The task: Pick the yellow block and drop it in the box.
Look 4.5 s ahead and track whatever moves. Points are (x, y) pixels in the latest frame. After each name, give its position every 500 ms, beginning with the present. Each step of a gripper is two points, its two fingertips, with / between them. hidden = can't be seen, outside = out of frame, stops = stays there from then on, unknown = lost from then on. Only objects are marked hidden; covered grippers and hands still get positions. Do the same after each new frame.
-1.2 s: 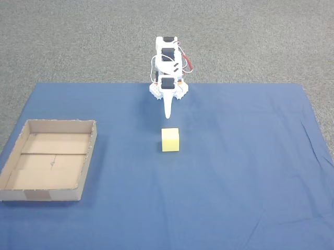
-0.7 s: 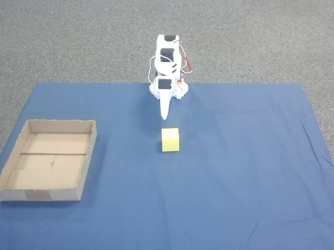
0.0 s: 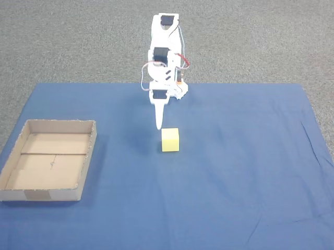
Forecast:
yellow block: (170, 140) (140, 110) (111, 81) (79, 90) (44, 156) (41, 156) stops
white robot gripper: (159, 129)/(160, 124) (133, 102)/(138, 101) (106, 75)/(116, 77) (78, 83)/(89, 86) (44, 144)/(57, 142) (127, 68)/(129, 68) (170, 115)/(170, 114) (169, 118)/(169, 117) stops

